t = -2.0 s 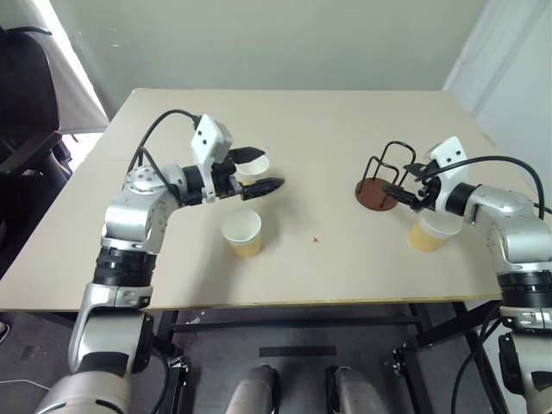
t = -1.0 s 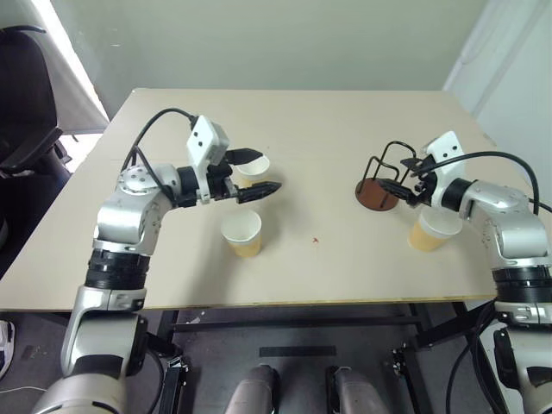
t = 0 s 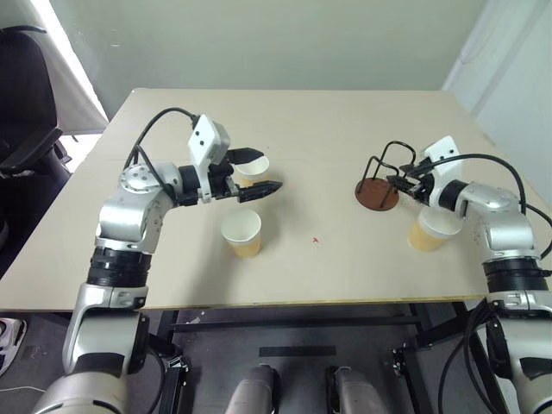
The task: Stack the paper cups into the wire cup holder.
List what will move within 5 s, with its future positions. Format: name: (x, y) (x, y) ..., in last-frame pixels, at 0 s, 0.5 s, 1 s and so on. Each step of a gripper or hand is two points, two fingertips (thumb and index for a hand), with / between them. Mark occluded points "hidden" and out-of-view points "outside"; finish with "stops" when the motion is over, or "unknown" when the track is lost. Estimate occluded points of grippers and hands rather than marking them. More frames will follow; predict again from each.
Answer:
wire cup holder with wooden base: (382, 180) (376, 177) (350, 193) (338, 198) (328, 207) stops
left gripper: (264, 154)/(283, 184) (260, 162)/(277, 193) (246, 166)/(259, 198) (246, 178)/(252, 214) (248, 181)/(254, 218) (248, 180)/(253, 218) (248, 180)/(253, 217) (245, 178)/(248, 217) (234, 196)/(227, 239) (233, 200)/(222, 242) (242, 210)/(230, 251)
right gripper: (399, 167)/(386, 178) (392, 164)/(389, 168) (364, 180)/(361, 185) (351, 185)/(348, 190) (340, 196)/(337, 201) (349, 194)/(341, 207) (359, 192)/(345, 212) (371, 177)/(352, 202) (387, 175)/(370, 204) (398, 176)/(383, 206) (401, 179)/(386, 208)

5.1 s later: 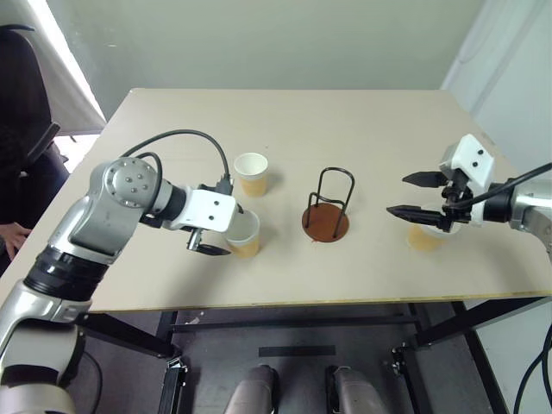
paper cup with tan sleeve: (242, 234) (238, 229) (251, 195) (277, 166) (300, 162) (322, 159) (331, 170) (336, 190) (339, 205) stops
left gripper: (244, 212)/(231, 253) (235, 235)/(234, 245) (248, 204)/(250, 212) (272, 176)/(275, 184) (293, 171)/(296, 179) (314, 166)/(317, 175) (323, 166)/(323, 179) (328, 168)/(321, 187) (333, 160)/(323, 188) (328, 116)/(328, 161) (290, 116)/(299, 155)
right gripper: (402, 179)/(386, 209) (401, 181)/(385, 210) (402, 183)/(385, 212) (402, 183)/(386, 213) (400, 184)/(384, 214) (399, 184)/(382, 215) (400, 174)/(382, 207) (407, 162)/(388, 198) (413, 154)/(394, 192) (419, 171)/(402, 208) (428, 202)/(419, 236)

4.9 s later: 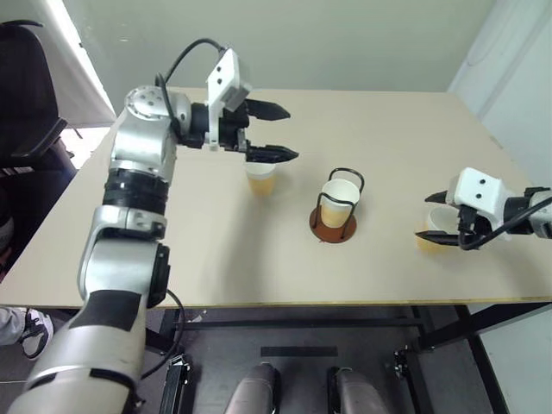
paper cup with tan sleeve: (442, 229) (442, 229) (439, 228) (433, 219) (424, 205) (396, 151) (359, 157) (346, 169) (340, 183) (336, 203) (336, 204)
left gripper: (291, 116)/(299, 154) (289, 118)/(300, 156) (285, 121)/(296, 160) (277, 125)/(288, 163) (267, 131)/(276, 170) (265, 138)/(269, 176) (265, 144)/(267, 183) (265, 145)/(267, 185) (266, 145)/(267, 185) (265, 142)/(267, 182) (257, 128)/(264, 169)
right gripper: (424, 200)/(415, 234) (441, 209)/(435, 244) (430, 216)/(427, 249) (427, 215)/(423, 240) (425, 210)/(417, 222) (402, 159)/(389, 170) (365, 165)/(355, 177) (352, 176)/(344, 188) (346, 183)/(342, 199) (342, 158)/(342, 194) (352, 104)/(343, 143)
bystander's hand: outside (43, 221)/(37, 235) outside outside outside outside (15, 156)/(18, 151) (8, 160)/(15, 152) (8, 159)/(23, 155) (12, 178)/(22, 169) (15, 224)/(22, 231)

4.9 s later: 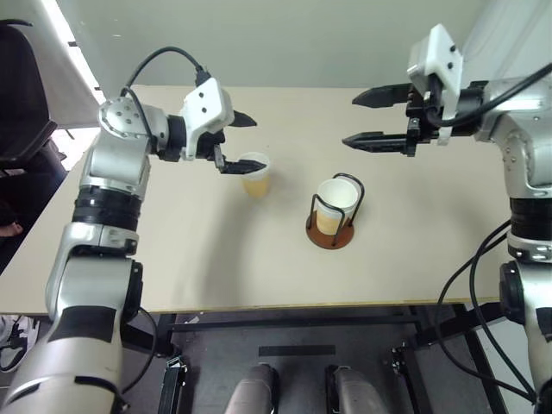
paper cup with tan sleeve: (255, 173) (256, 174) (255, 174) (250, 172) (271, 158) (296, 150) (313, 156) (329, 163) (335, 166) (338, 169) (339, 176)
left gripper: (257, 124)/(267, 166) (257, 144)/(255, 180) (257, 161)/(248, 193) (253, 174)/(250, 185) (269, 164)/(271, 173) (291, 156)/(295, 165) (306, 160)/(309, 171) (321, 165)/(323, 177) (326, 168)/(329, 180) (329, 170)/(332, 182) (329, 178)/(332, 190)
right gripper: (352, 102)/(342, 141) (355, 111)/(347, 151) (361, 120)/(354, 160) (371, 129)/(362, 168) (387, 157)/(382, 195) (392, 177)/(389, 214) (389, 179)/(384, 217) (386, 182)/(379, 219) stops
bystander's hand: (15, 223)/(22, 229) (17, 227)/(22, 236) (18, 230)/(22, 241) (20, 231)/(23, 241) (22, 231)/(25, 239) stops

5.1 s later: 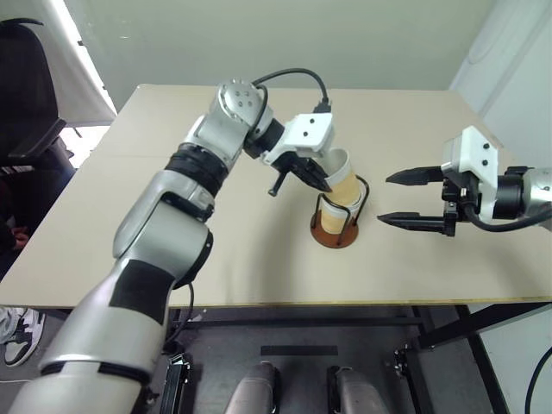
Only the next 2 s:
paper cup with tan sleeve: (339, 178) (342, 198) stops
left gripper: (329, 179)/(332, 191) (343, 171)/(332, 202) (348, 109)/(348, 154) (261, 121)/(279, 150) (234, 154)/(254, 176)
right gripper: (386, 180)/(377, 217) (385, 180)/(376, 217) (386, 179)/(378, 216) (409, 173)/(396, 200) (423, 170)/(408, 192)

